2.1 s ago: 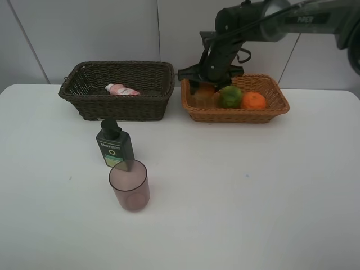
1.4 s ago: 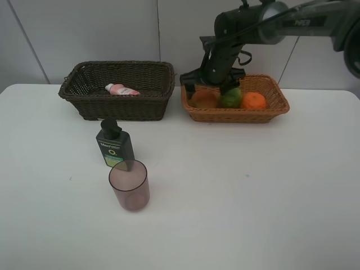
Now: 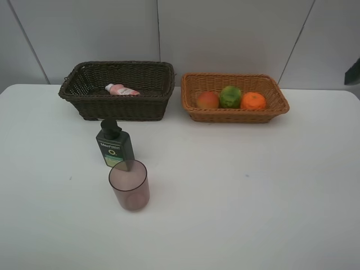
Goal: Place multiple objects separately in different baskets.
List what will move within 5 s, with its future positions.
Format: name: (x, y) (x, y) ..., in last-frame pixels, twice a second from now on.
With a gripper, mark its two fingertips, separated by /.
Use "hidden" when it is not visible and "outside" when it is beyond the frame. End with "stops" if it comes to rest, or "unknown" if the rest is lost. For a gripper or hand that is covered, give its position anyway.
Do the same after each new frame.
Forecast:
left gripper: outside outside outside outside outside outside outside outside outside (52, 136)/(58, 122) (89, 145)/(98, 126)

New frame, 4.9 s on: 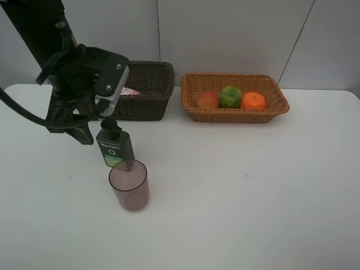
dark green pump bottle: (115, 146) (115, 146) (115, 146) (115, 146) (116, 145) (116, 145) (118, 134) (113, 121) (104, 98) (105, 69) (125, 64)
left gripper: (88, 144)/(97, 125) (95, 149)/(106, 130) (102, 154)/(116, 136) (107, 158)/(123, 141) (109, 155)/(121, 142) (110, 154)/(121, 143) (112, 142)/(122, 132) (108, 129)/(121, 119) (99, 104)/(114, 96) (100, 73)/(114, 66) (120, 69)/(133, 64)

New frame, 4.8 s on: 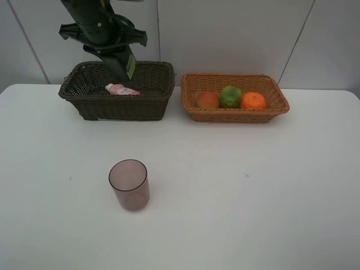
dark green pump bottle: (118, 59) (138, 76) (139, 77) (140, 77) stops
left gripper: (114, 63)/(126, 57) (134, 81)/(146, 76) (127, 74)/(146, 71) (120, 66)/(147, 67) (113, 59)/(148, 62) (119, 128)/(132, 116) (125, 160)/(126, 147) (132, 175)/(127, 165) (132, 181)/(128, 171) (129, 185)/(129, 175) (127, 189)/(129, 179)

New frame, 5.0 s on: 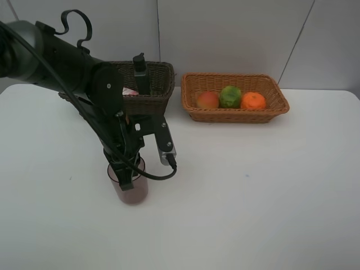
translucent pink cup: (128, 179) (127, 149) (126, 118) (125, 87) (94, 68) (88, 75) (94, 86) (94, 86) stops
left gripper: (127, 189)/(129, 179) (123, 154)/(126, 146) (119, 119)/(123, 113) (114, 84)/(120, 80) (84, 68)/(89, 64) (80, 76)/(85, 73) (87, 89)/(93, 85) (85, 86)/(93, 82) (74, 74)/(85, 71) (54, 52)/(64, 54) outside

